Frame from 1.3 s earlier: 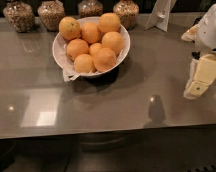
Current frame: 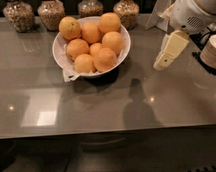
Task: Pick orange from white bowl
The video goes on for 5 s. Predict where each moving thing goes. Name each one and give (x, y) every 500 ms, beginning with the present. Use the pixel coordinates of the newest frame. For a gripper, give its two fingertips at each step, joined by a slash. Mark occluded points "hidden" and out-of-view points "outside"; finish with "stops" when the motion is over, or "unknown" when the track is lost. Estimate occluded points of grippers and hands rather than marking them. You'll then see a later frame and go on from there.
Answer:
robot gripper with cream fingers: (157, 68)/(160, 16) (144, 56)/(148, 10) (130, 45)/(137, 4) (118, 36)/(126, 0) (108, 32)/(117, 0) (101, 30)/(112, 1) (103, 28)/(112, 5) (101, 28)/(111, 9) (97, 30)/(109, 12) (99, 33)/(110, 15) (100, 33)/(110, 17)

